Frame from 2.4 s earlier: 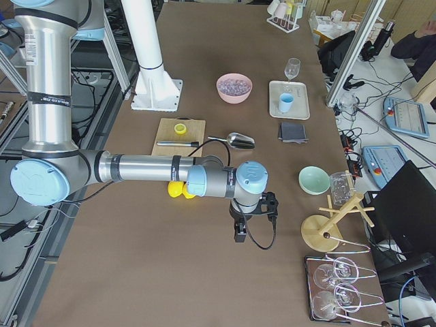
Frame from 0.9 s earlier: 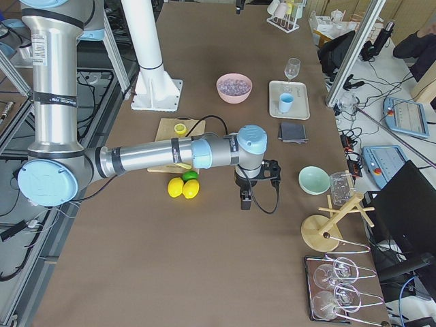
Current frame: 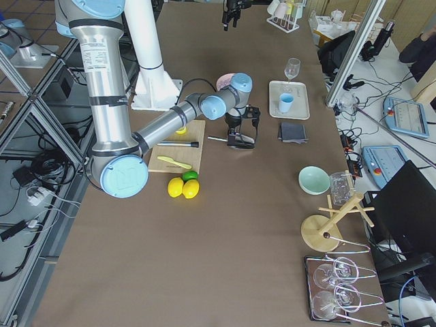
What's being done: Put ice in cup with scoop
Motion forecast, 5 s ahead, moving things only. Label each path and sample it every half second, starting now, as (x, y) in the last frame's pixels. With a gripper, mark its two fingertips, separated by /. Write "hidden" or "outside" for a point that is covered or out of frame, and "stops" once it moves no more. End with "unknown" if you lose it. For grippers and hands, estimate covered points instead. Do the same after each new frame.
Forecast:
metal scoop: (237, 141) (237, 141) (237, 141) (237, 141) (237, 141) (237, 140) (237, 136) (239, 132) (242, 127) (244, 120) (245, 109)
robot's left gripper: (234, 28)/(226, 31) (229, 38)/(219, 42) (226, 51)/(214, 55) (223, 59)/(211, 63) (219, 65)/(206, 68) (221, 68)/(208, 72) (224, 71)/(211, 75) (228, 74)/(216, 79) (233, 74)/(221, 79) (236, 73)/(224, 79) (237, 75)/(224, 80)
robot's right gripper: (230, 131)/(230, 146) (220, 126)/(219, 139) (216, 131)/(215, 144) (215, 134)/(214, 146) (215, 136)/(214, 147) (214, 140)/(214, 144) (214, 135)/(214, 139) (221, 130)/(221, 133) (225, 134)/(226, 137) (222, 129)/(224, 131) (225, 112)/(228, 114)

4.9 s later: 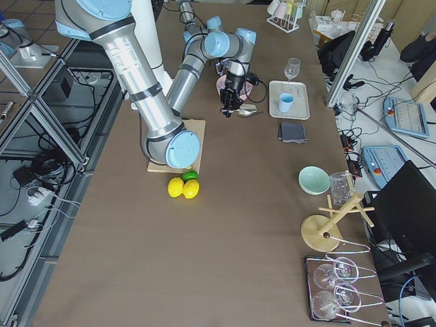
metal scoop: (246, 111) (240, 97) (235, 92) (231, 87) (228, 82) (229, 85) (231, 87) stops
robot's right gripper: (225, 116)/(227, 118) (223, 99)/(226, 100) (214, 84)/(217, 85) (210, 77)/(214, 78) (216, 77)/(220, 78) (221, 82)/(224, 83) (223, 86)/(227, 87) (223, 90)/(227, 91) (222, 94)/(225, 95) (222, 99)/(225, 99) (223, 101)/(227, 101)

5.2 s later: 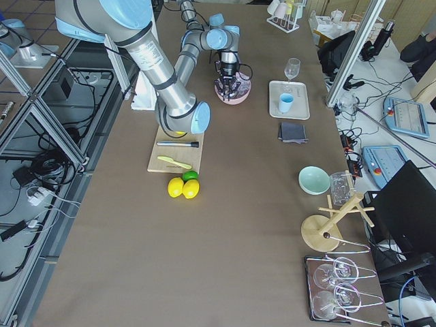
robot's left gripper: (237, 74)/(223, 78) (237, 74)/(223, 78) (237, 74)/(223, 78) (237, 73)/(223, 78) (237, 73)/(223, 78) (237, 73)/(224, 77) (237, 71)/(224, 75) (238, 68)/(225, 72) stops

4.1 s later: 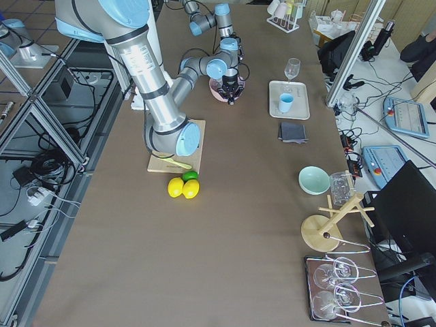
metal scoop: (228, 87) (230, 85) (231, 83) (237, 81) (246, 81) (257, 83) (268, 89) (276, 93) (281, 97) (281, 93) (279, 91)
robot's left gripper: (239, 66)/(226, 70) (239, 65)/(225, 69) (236, 66)/(223, 69) (234, 66)/(220, 69) (234, 62)/(222, 64) (238, 51)/(227, 54) (241, 46)/(230, 50) (244, 42)/(233, 47) (249, 33)/(239, 38) (250, 19)/(243, 24) (249, 9)/(244, 13)
robot's right gripper: (229, 104)/(232, 103) (229, 103)/(233, 103) (230, 102)/(233, 102) (233, 100)/(237, 100) (238, 99)/(241, 100) (243, 100)/(246, 102) (250, 102)/(252, 105) (255, 102)/(257, 105) (260, 100)/(261, 103) (260, 93)/(262, 96) (257, 90)/(258, 93)

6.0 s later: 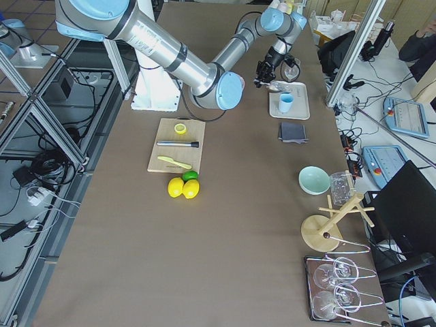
metal scoop: (276, 87) (274, 86) (274, 86) (273, 87) (272, 88) (269, 93) (265, 98) (262, 106) (258, 114) (253, 122) (246, 130)
robot's right gripper: (255, 85)/(257, 88) (254, 84)/(256, 87) (253, 83)/(255, 86) (253, 84)/(254, 86) (253, 84)/(254, 86) (252, 87)/(253, 89) (245, 95)/(247, 98) (231, 107)/(233, 110) (230, 114)/(230, 117) (229, 117)/(229, 120) (222, 121)/(222, 124)

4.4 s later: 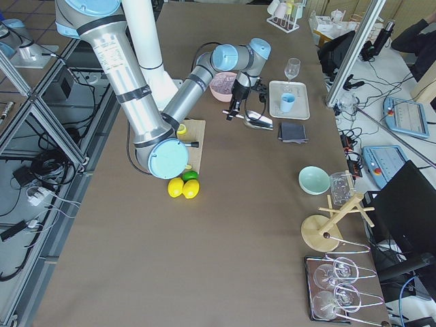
metal scoop: (255, 121) (247, 129) (240, 136) (235, 142) stops
robot's right gripper: (228, 117)/(228, 120) (226, 120)/(225, 123) (213, 132)/(213, 135) (212, 142)/(212, 144) (212, 143)/(212, 146) (213, 141)/(212, 148) (215, 135)/(214, 148) (223, 137)/(223, 150) (230, 155)/(231, 171) (230, 194)/(231, 215) (222, 212)/(222, 237)

